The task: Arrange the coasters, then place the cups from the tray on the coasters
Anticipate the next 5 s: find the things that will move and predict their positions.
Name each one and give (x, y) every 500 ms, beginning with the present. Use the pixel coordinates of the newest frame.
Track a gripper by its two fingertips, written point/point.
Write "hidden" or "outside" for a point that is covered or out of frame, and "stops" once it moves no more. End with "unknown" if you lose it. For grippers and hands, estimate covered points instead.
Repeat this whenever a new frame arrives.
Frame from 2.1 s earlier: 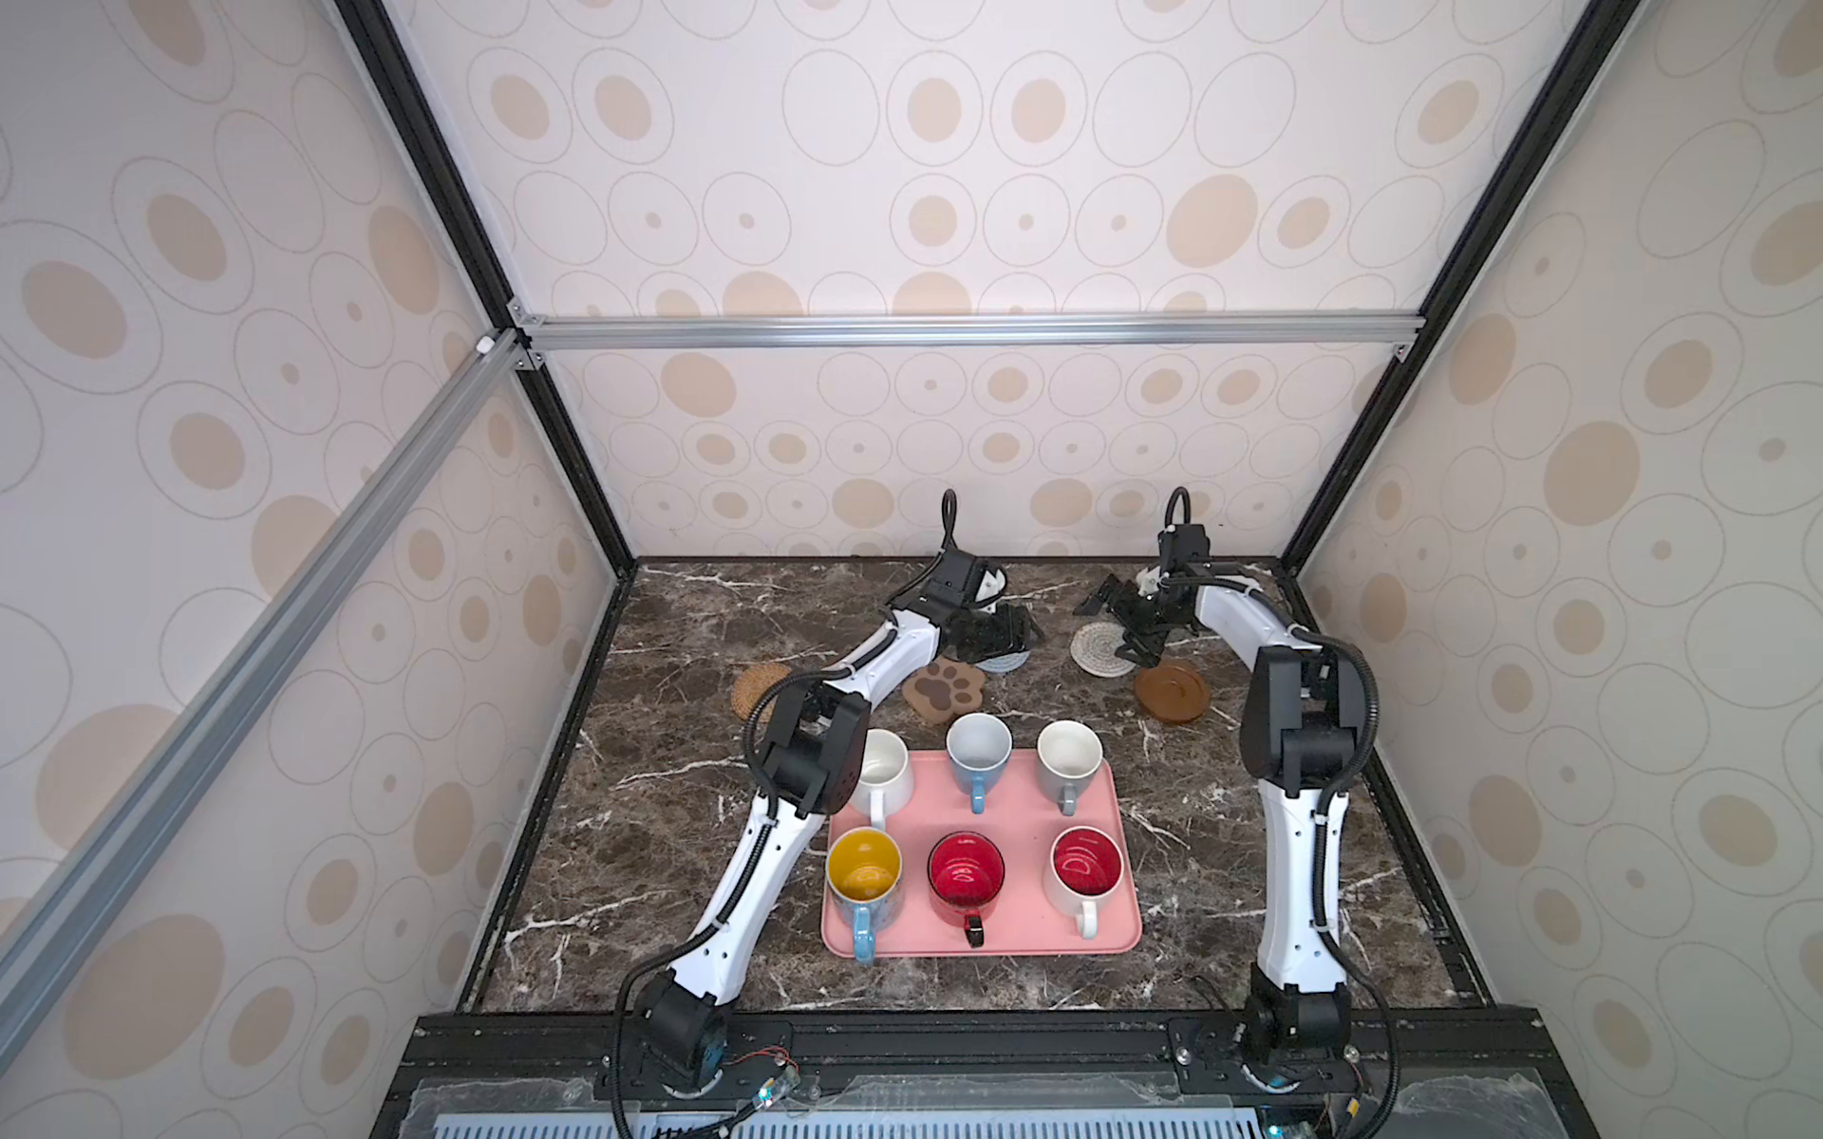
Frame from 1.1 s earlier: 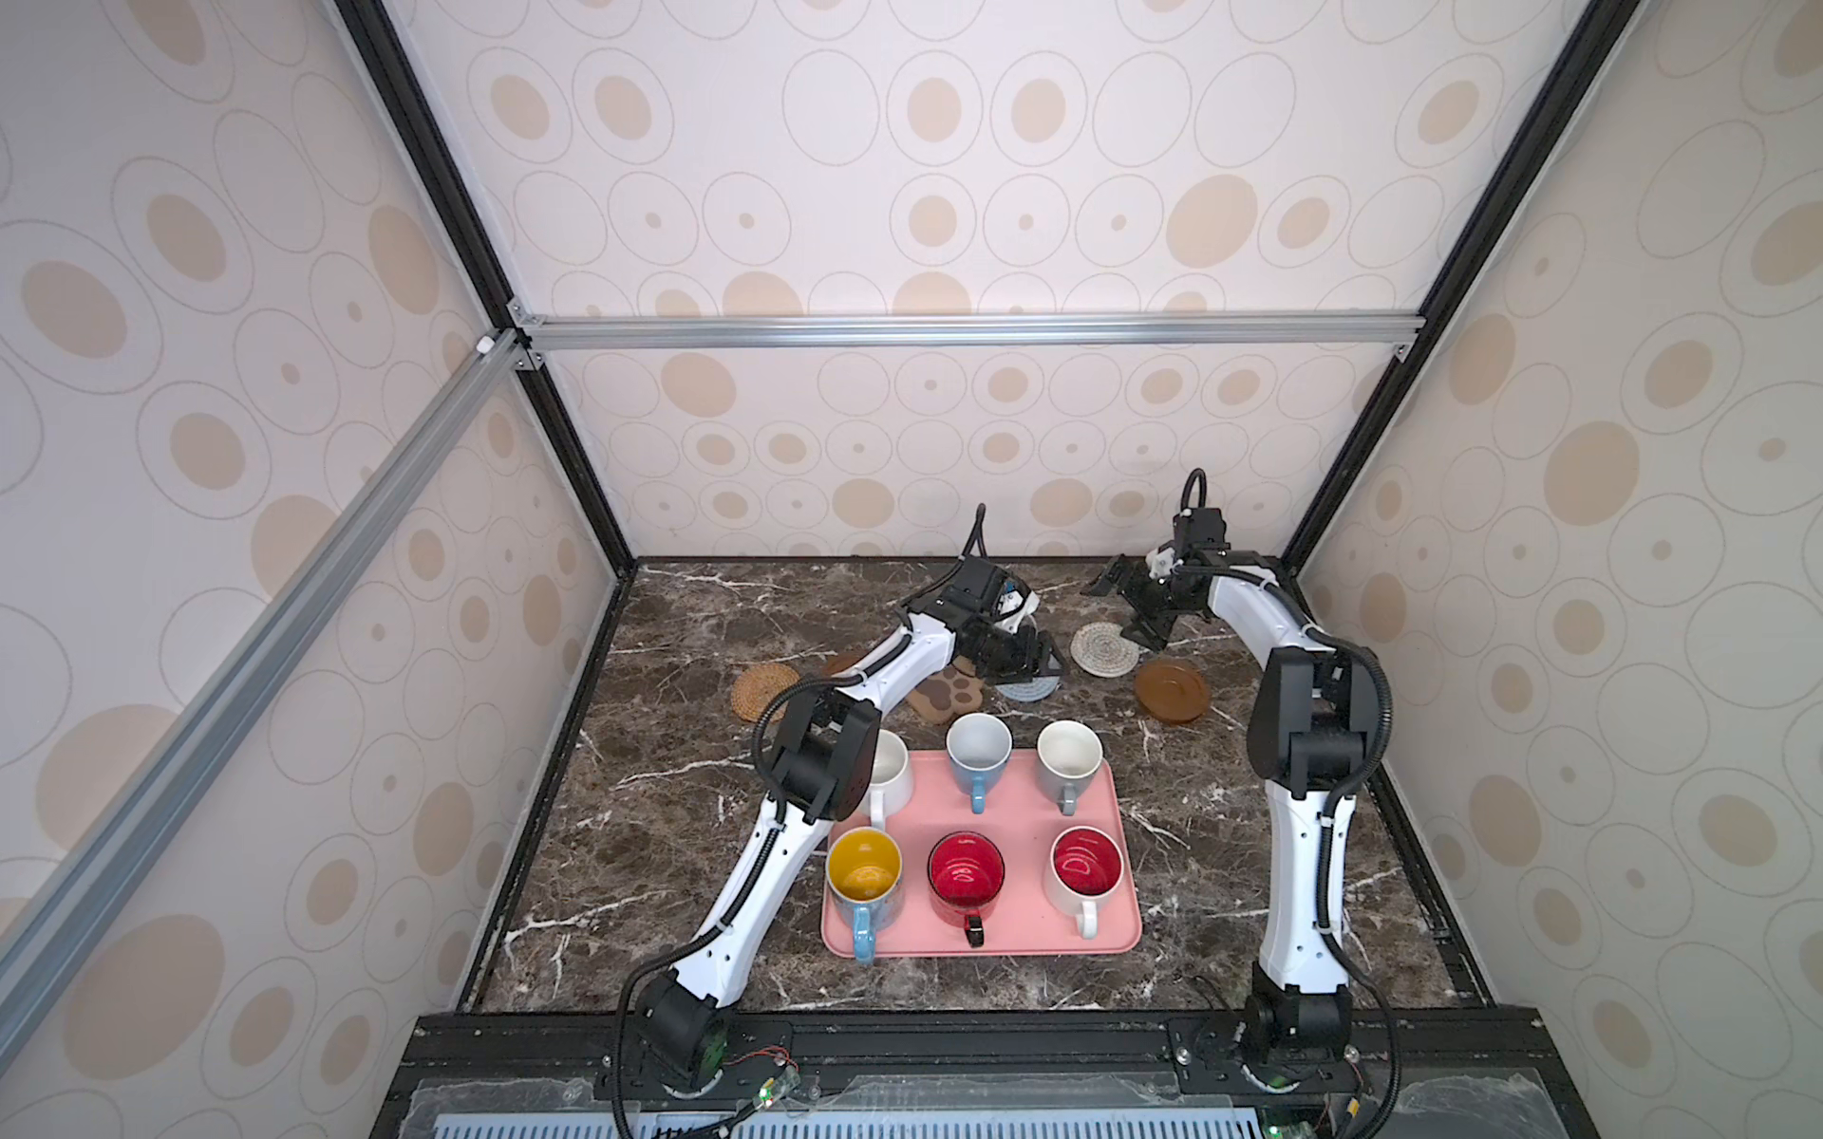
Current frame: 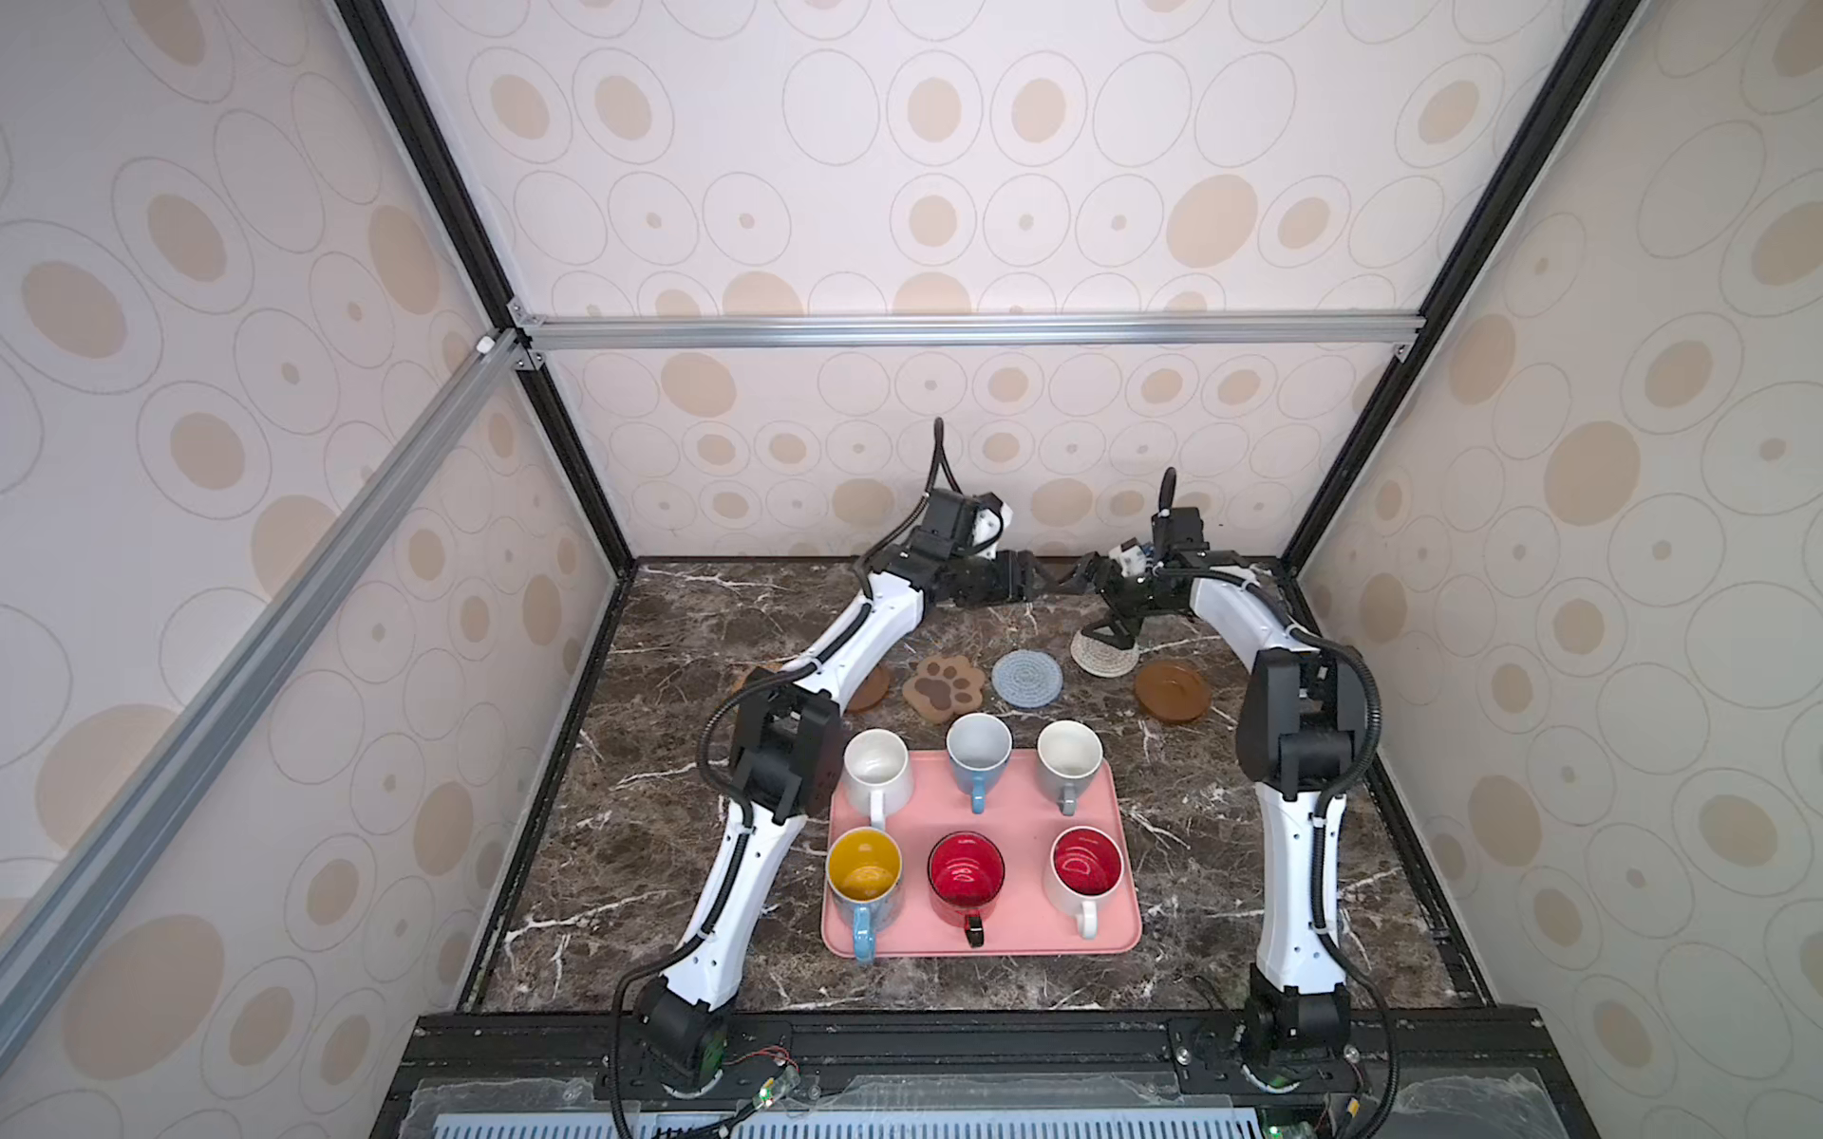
off-white woven coaster: (1105, 649) (1105, 649) (1105, 649) (1105, 649) (1105, 649) (1105, 649) (1107, 653) (1111, 663) (1120, 689) stops
left gripper: (1025, 601)/(1045, 581) (935, 568)/(956, 543) (908, 585)/(926, 559) stops
right gripper: (1057, 587)/(1091, 635) (1001, 618)/(1040, 661) (1003, 638)/(1041, 680) (1003, 644)/(1043, 683) (1004, 638)/(1044, 679) (1025, 613)/(1064, 657) (1058, 598)/(1097, 642) (1068, 618)/(1111, 661) (1074, 644)/(1117, 683) (1074, 644)/(1117, 683) (1092, 633)/(1137, 676)

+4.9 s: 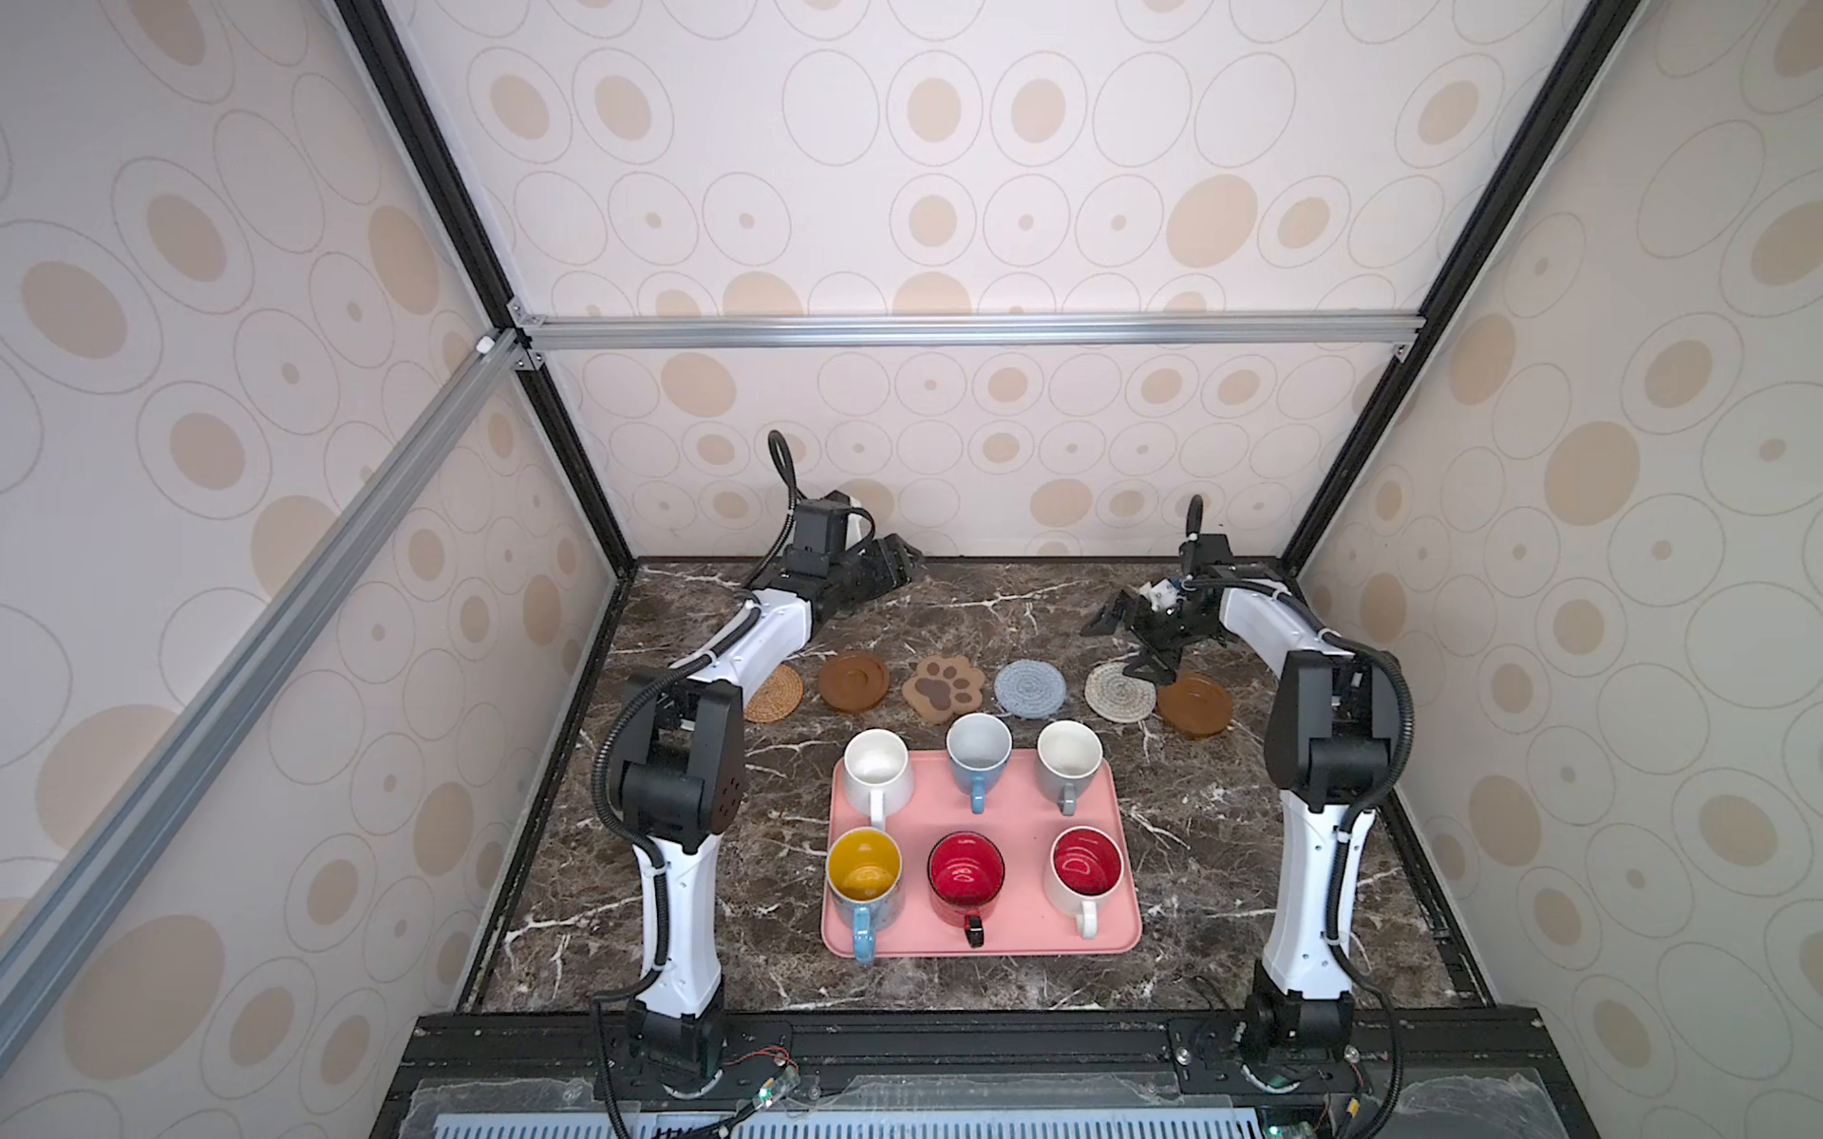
right gripper: (1085, 629)/(1131, 672) (1133, 657)/(1181, 702) (1144, 656)/(1193, 702) (1150, 650)/(1198, 698) (1157, 644)/(1205, 693) stops

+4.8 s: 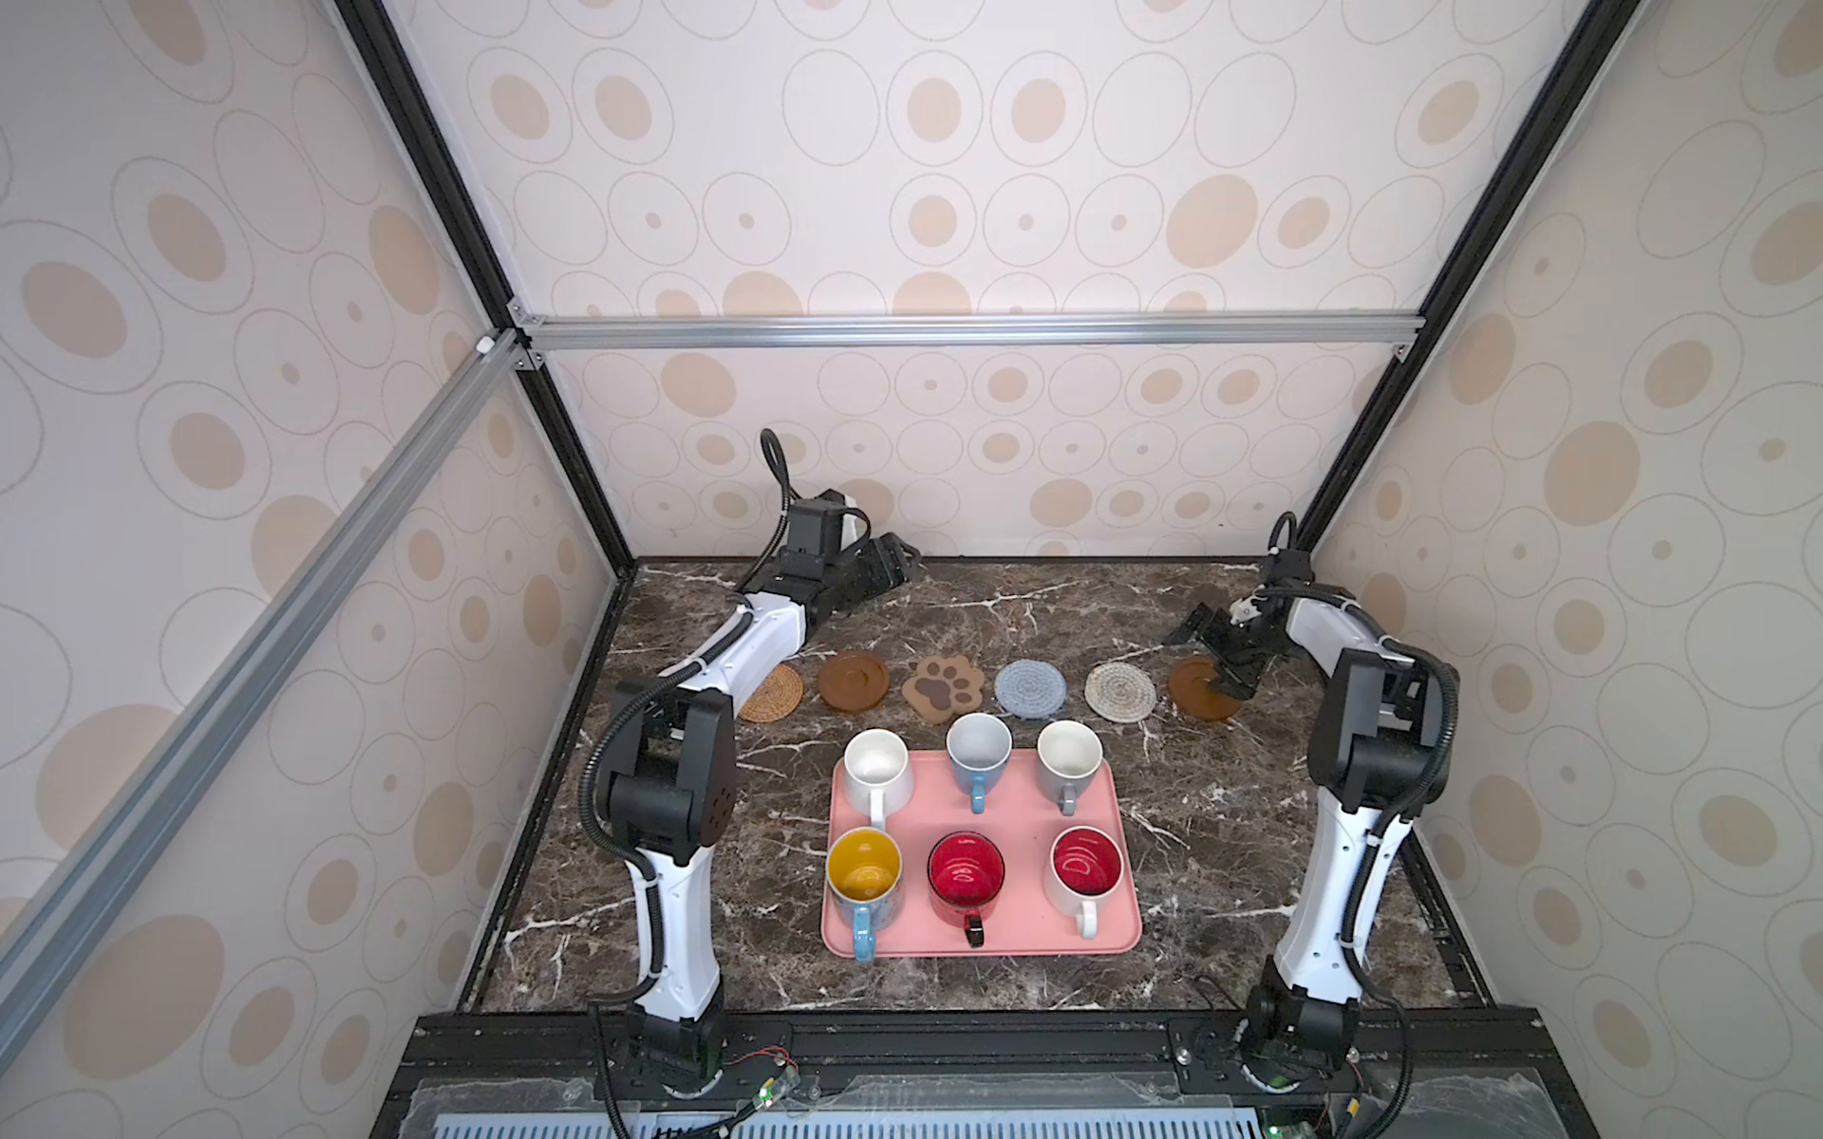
left gripper: (900, 584)/(920, 555) (900, 584)/(920, 555) (898, 584)/(918, 555) (900, 581)/(919, 551) (875, 613)/(874, 572) (856, 642)/(850, 594) (844, 667)/(841, 619) (840, 693)/(838, 645) (827, 727)/(824, 677) (824, 765)/(821, 713) (832, 786)/(829, 738)
right gripper: (1168, 638)/(1216, 686) (1170, 639)/(1218, 687) (1180, 643)/(1229, 691) (1191, 623)/(1237, 671) (1189, 634)/(1237, 682) (1193, 669)/(1231, 718) (1154, 699)/(1196, 728) (1130, 719)/(1156, 750) (1103, 743)/(1119, 780) (1076, 763)/(1085, 804) (1054, 777)/(1060, 817)

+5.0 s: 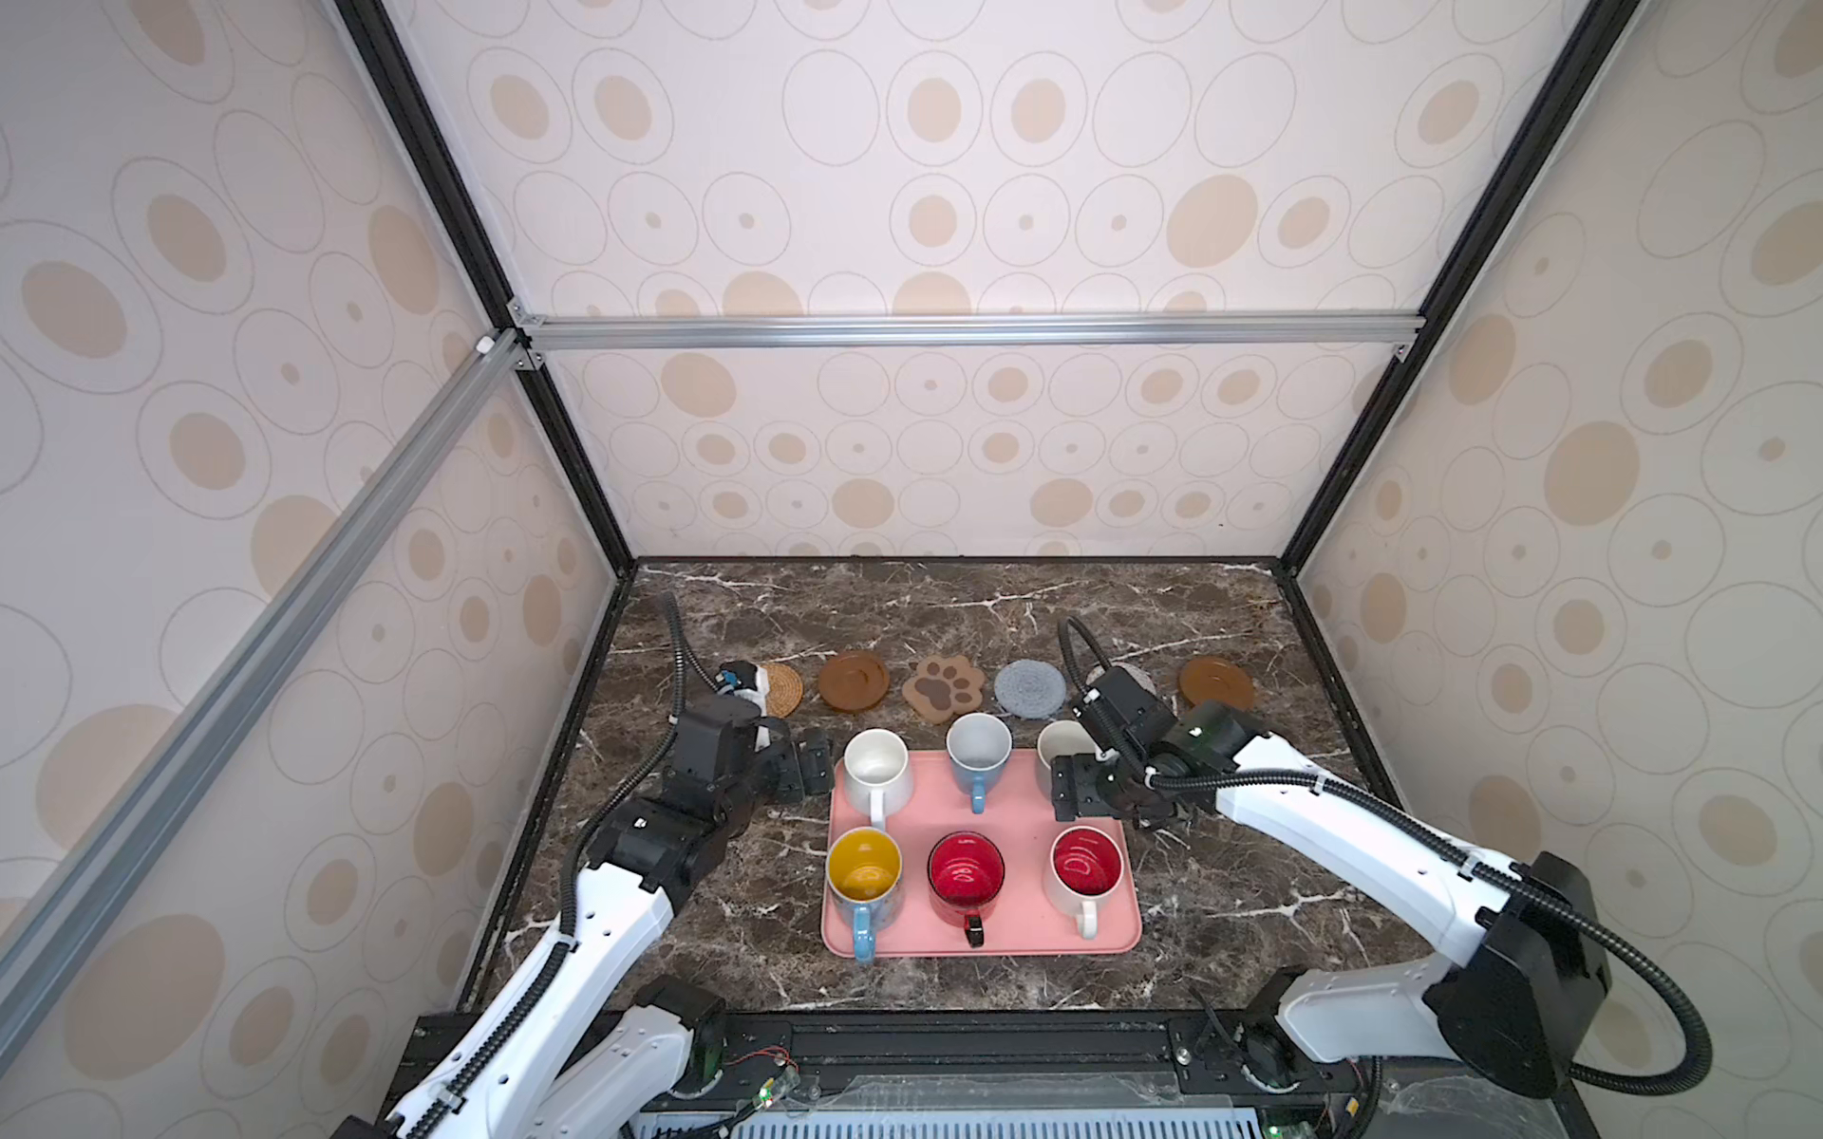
grey mug with cream interior: (1068, 760) (1068, 760) (1068, 760) (1068, 760) (1068, 760) (1068, 760) (1068, 760) (1070, 758) (1078, 735) (1132, 695) (1166, 677)
right gripper: (1054, 777)/(1060, 817) (1045, 786)/(1051, 826) (1043, 788)/(1051, 826) (1044, 789)/(1053, 822) (1049, 790)/(1056, 818) (1055, 795)/(1060, 815) (1057, 799)/(1062, 814) (1059, 800)/(1065, 814) (1069, 782)/(1074, 796) (1128, 741)/(1134, 755) (1169, 713)/(1175, 727)

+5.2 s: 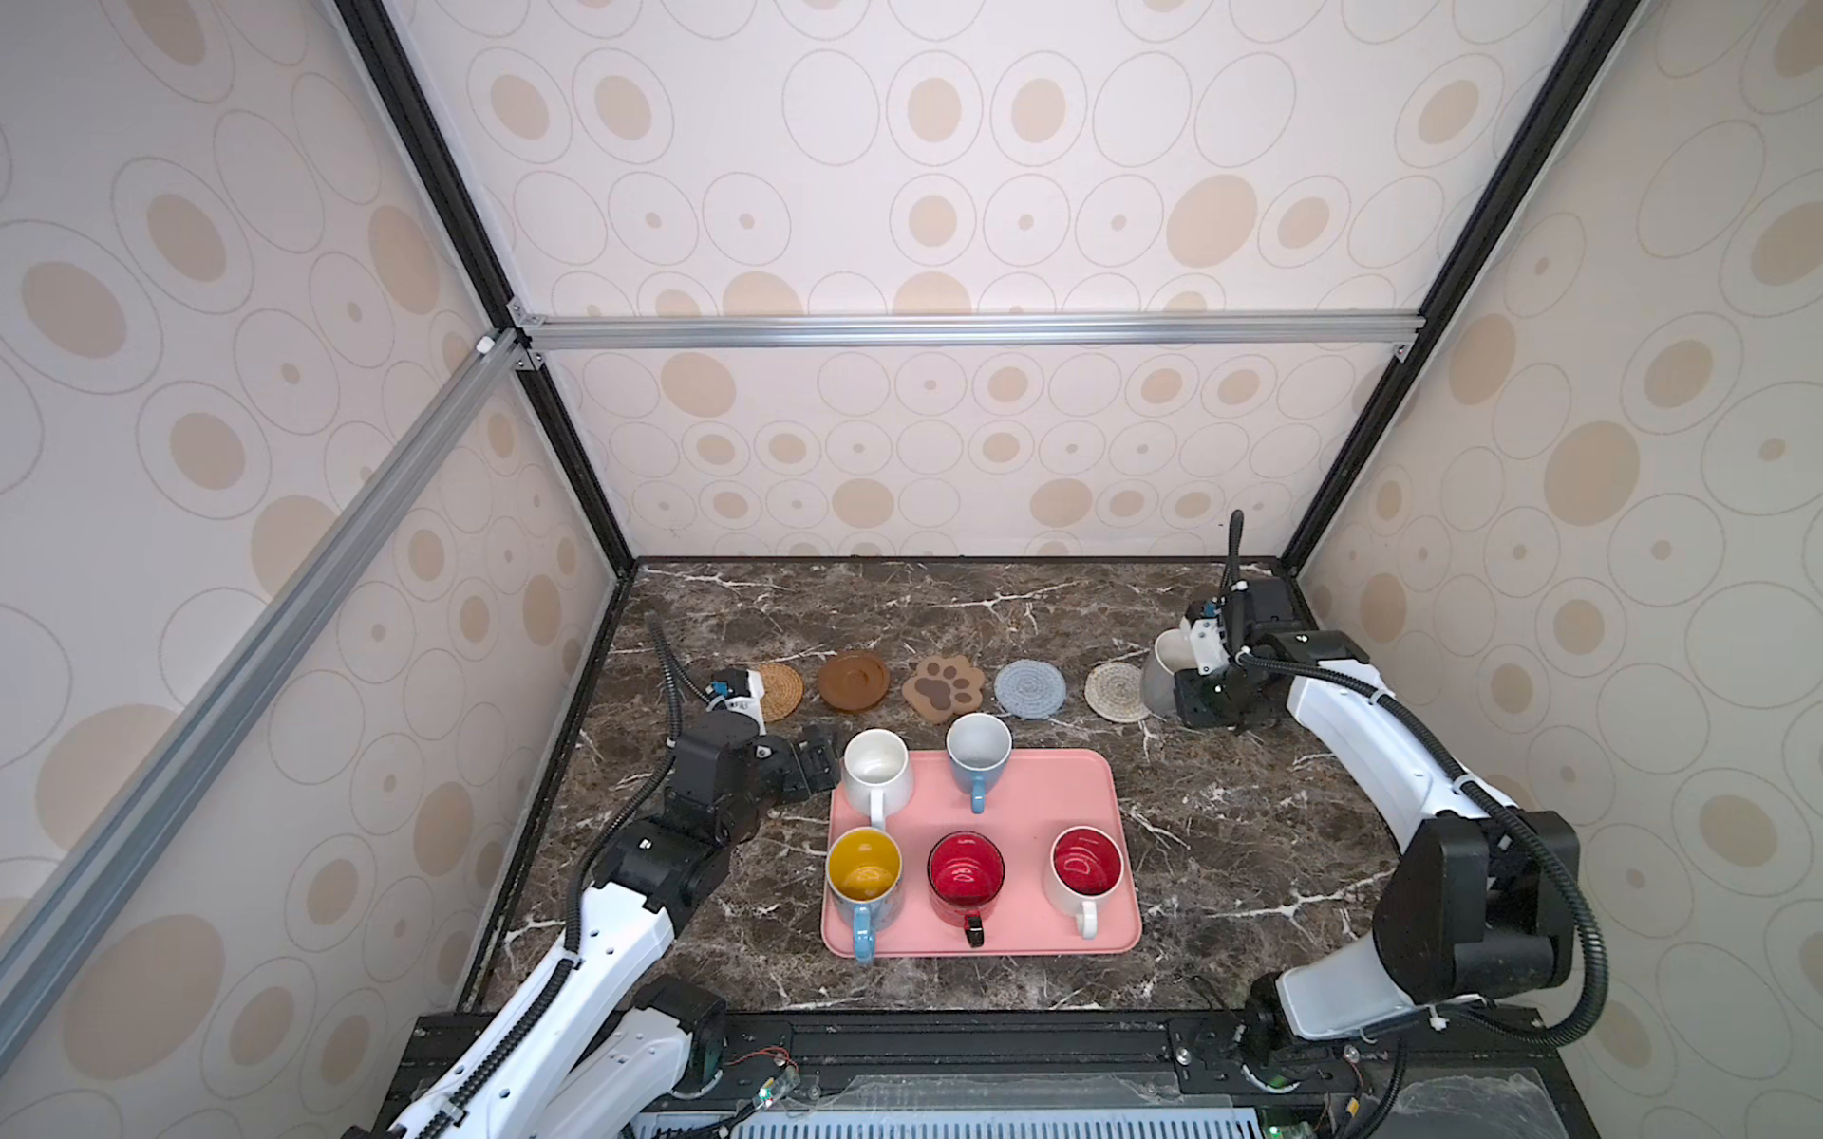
grey mug with cream interior: (1176, 672) (1213, 666) (1228, 662) (1231, 663) (1231, 666) (1231, 666) (1231, 667) (1231, 669) (1231, 669) hidden (1231, 669)
right gripper: (1182, 703)/(1188, 718) (1216, 689)/(1222, 703) (1233, 680)/(1239, 694) (1238, 679)/(1243, 693) (1239, 680)/(1245, 695) (1237, 678)/(1243, 693) (1235, 678)/(1242, 697) (1234, 678)/(1242, 706) (1236, 659)/(1245, 693) (1169, 669)/(1180, 709) (1102, 724)/(1111, 764)

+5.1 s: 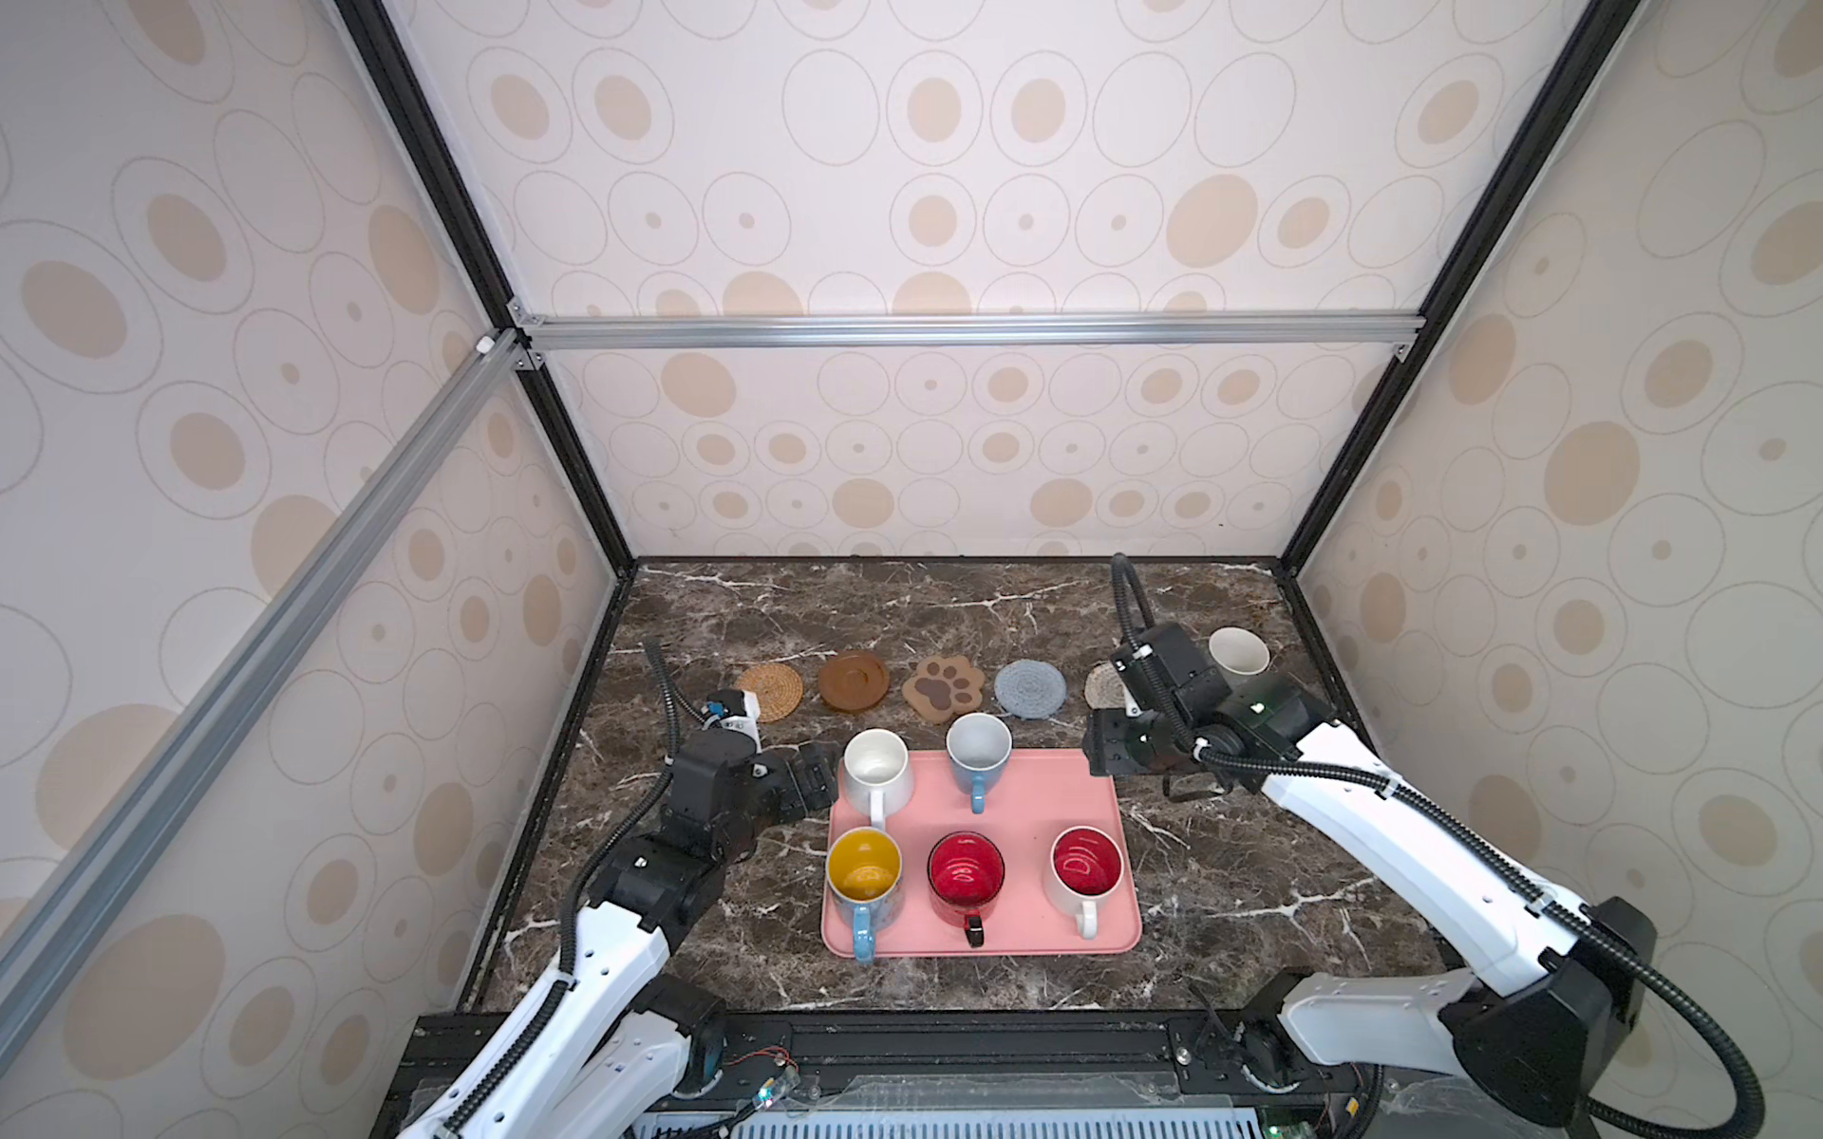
right gripper: (1088, 735)/(1097, 775) (991, 780)/(1000, 820) (946, 780)/(954, 820) (949, 786)/(960, 823) (954, 794)/(966, 831) stops

